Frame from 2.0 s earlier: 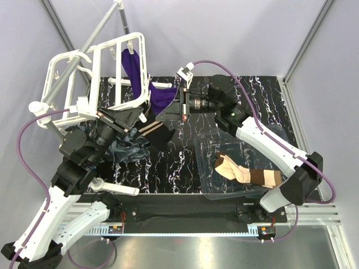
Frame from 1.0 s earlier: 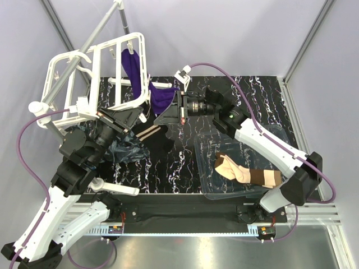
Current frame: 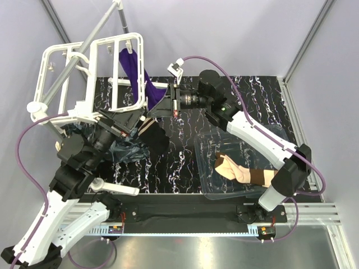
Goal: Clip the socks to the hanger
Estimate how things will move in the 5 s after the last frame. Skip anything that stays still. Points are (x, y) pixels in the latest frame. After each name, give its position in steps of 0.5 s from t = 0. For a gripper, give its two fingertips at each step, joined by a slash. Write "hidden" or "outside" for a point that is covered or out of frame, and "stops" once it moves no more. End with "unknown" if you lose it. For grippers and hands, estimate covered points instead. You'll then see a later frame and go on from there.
white clip hanger: (90, 78) (88, 79) (90, 76) (89, 75) (89, 75) (89, 75) (86, 74) stops
black sock with tan stripes: (154, 134) (153, 131) (166, 115) (163, 110) (156, 117) (142, 125) (142, 123) (144, 118) (148, 121) (145, 122) (146, 119)
purple sock: (141, 81) (139, 80) (133, 78) (125, 80) (126, 79) (130, 79) (127, 75) (123, 73) stops
robot's left gripper: (136, 115)/(142, 109) (130, 128)/(137, 124) (105, 128)/(119, 126) (106, 120)/(122, 114) (101, 113)/(119, 107) (100, 111)/(118, 105) (92, 115)/(108, 110) (88, 119)/(102, 114) (90, 119)/(104, 115) stops
robot's right gripper: (147, 115)/(147, 115) (148, 115)/(148, 115) (165, 94)/(165, 94) (167, 86)/(167, 86) (171, 92)/(177, 92) (142, 129)/(149, 118) (120, 127)/(128, 115) (115, 114)/(124, 103) (117, 110)/(123, 102) (117, 111)/(123, 104) (120, 111)/(122, 108)

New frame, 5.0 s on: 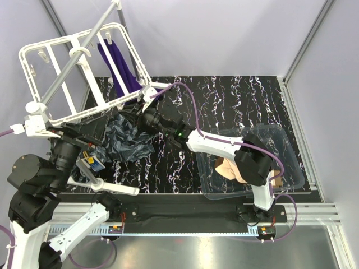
white clip hanger: (84, 73) (85, 74) (93, 76) (95, 78) stops
black sock with tan stripes: (146, 119) (147, 124) (153, 128) (150, 123) (154, 124) stops
beige and brown sock: (247, 171) (247, 171) (247, 171) (247, 171) (247, 171) (247, 171) (247, 171) (247, 171) (246, 171) (245, 170) (239, 161)
beige and brown sock: (247, 173) (247, 173) (247, 173) (247, 173) (247, 173) (247, 173) (247, 173) (247, 173) (247, 172) (246, 172) (240, 162)
robot's left gripper: (92, 119)/(106, 115) (101, 120)/(114, 116) (120, 114)/(132, 108) (124, 111)/(134, 106) (126, 109)/(136, 104) (130, 106)/(134, 104) (130, 105)/(130, 105) stops
robot's right gripper: (120, 111)/(122, 108) (126, 113)/(128, 112) (132, 113)/(133, 111) (134, 116)/(136, 114) (135, 115)/(136, 114) (134, 115)/(135, 114) (144, 125)/(156, 116) (218, 139)/(231, 140) (242, 154)/(252, 163) (240, 172)/(241, 174) (237, 159)/(237, 159)

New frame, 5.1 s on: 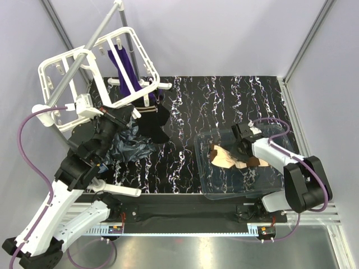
beige and brown sock: (238, 158) (241, 159) (241, 159) (239, 157) (229, 160) (227, 163) (227, 163) (227, 163) (229, 161) (231, 150) (204, 143)
beige and brown sock: (238, 159) (241, 160) (242, 160) (239, 158) (230, 162) (228, 165) (228, 165) (229, 165) (231, 165) stops
robot's right gripper: (233, 157)/(238, 159) (244, 144)/(255, 153) (264, 152)/(269, 161) (267, 151)/(268, 152) (242, 150)/(246, 153) (240, 152)/(249, 157) (244, 154)/(248, 156) (246, 155)/(246, 155) (253, 152)/(253, 152) (243, 134)/(243, 134) (199, 132)/(199, 132)

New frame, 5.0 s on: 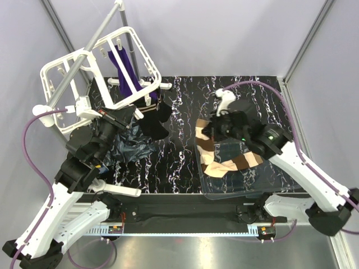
white clip hanger: (99, 80) (100, 79) (100, 79) (100, 79) (100, 79) (100, 79) (100, 79) (100, 79) (97, 79) (90, 79) (87, 76)
black sock with tan stripes: (155, 119) (155, 118) (155, 117) (157, 118) (157, 118) (156, 118) (156, 118) (155, 118) (153, 120) (146, 127) (150, 131)
beige and brown sock: (205, 143) (176, 142) (159, 144) (159, 136) (157, 138) (157, 139) (157, 139) (153, 138) (148, 135) (139, 137) (125, 138)
robot's left gripper: (133, 107)/(134, 107) (134, 106)/(135, 106) (135, 106)/(135, 105) (135, 105)/(135, 105) (135, 105)/(135, 105) (135, 105)/(135, 105) (135, 106)/(135, 105) (135, 106)/(135, 105) (133, 110)/(138, 107) (128, 121)/(138, 115) (125, 136)/(135, 131)
robot's right gripper: (202, 131)/(202, 131) (164, 129)/(164, 129) (155, 128)/(155, 128) (151, 125)/(151, 125) (151, 125)/(151, 125) (150, 126)/(150, 126) (151, 127)/(151, 127) (148, 124)/(148, 124) (145, 121)/(145, 121) (144, 124)/(150, 120) (174, 105)/(181, 103)

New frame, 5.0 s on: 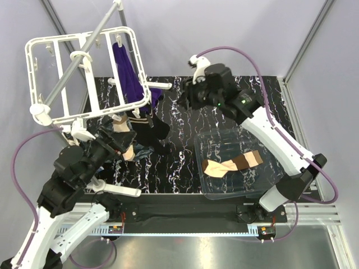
black sock with tan stripes: (150, 132) (149, 127) (149, 128) (141, 136) (134, 144) (138, 135) (150, 128) (145, 138) (141, 138) (135, 139) (132, 140)
beige and brown sock: (124, 138) (130, 136) (130, 137) (126, 140) (115, 149) (113, 146) (117, 145) (116, 145) (116, 145) (115, 146) (112, 147)
purple sock: (132, 78) (129, 77) (127, 78) (131, 80) (140, 83) (144, 85) (143, 84) (143, 84) (143, 84) (144, 86) (145, 87)
robot's left gripper: (124, 137)/(134, 132) (119, 139)/(128, 134) (114, 138)/(125, 132) (105, 134)/(115, 129) (111, 130)/(119, 126) (128, 127)/(135, 125) (123, 127)/(132, 124) (124, 129)/(133, 126) (124, 128)/(133, 125) (122, 128)/(130, 126) (117, 131)/(124, 129)
robot's right gripper: (177, 103)/(183, 100) (162, 96)/(172, 93) (150, 103)/(160, 99) (132, 136)/(141, 131) (151, 135)/(162, 128) (165, 100)/(174, 90) (163, 56)/(178, 49) (149, 46)/(160, 45) (143, 50)/(149, 52) (134, 60)/(136, 61) (131, 69)/(132, 70)

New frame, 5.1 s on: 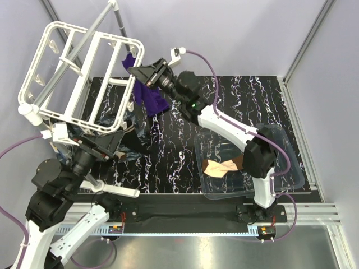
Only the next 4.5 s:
white clip hanger: (81, 78) (72, 85) (72, 86) (74, 87) (74, 89) (74, 90) (73, 89) (76, 90) (79, 89) (80, 83)
black sock with tan stripes: (131, 141) (120, 151) (121, 158) (119, 156) (127, 153) (131, 151) (128, 152) (128, 152) (129, 147) (128, 150)
beige and brown sock: (111, 147) (95, 155) (88, 158) (95, 157) (99, 159) (98, 161) (95, 160) (95, 158) (100, 156) (107, 154)
purple sock: (145, 88) (139, 102) (142, 107) (140, 100) (138, 96) (137, 95) (137, 95) (137, 95) (136, 91) (139, 89)
robot's left gripper: (114, 132)/(122, 130) (94, 136)/(104, 134) (94, 137)/(104, 135) (97, 135)/(107, 133) (99, 135)/(109, 133) (101, 135)/(110, 134) (102, 135)/(111, 134) (110, 133)/(116, 131) (127, 122)/(130, 118) (130, 125)/(135, 121)
robot's right gripper: (128, 70)/(129, 71) (117, 88)/(119, 89) (120, 107)/(131, 100) (132, 125)/(144, 112) (129, 130)/(137, 113) (125, 119)/(134, 104) (123, 113)/(129, 103) (127, 114)/(128, 112) (136, 113)/(137, 111) (138, 123)/(139, 121)

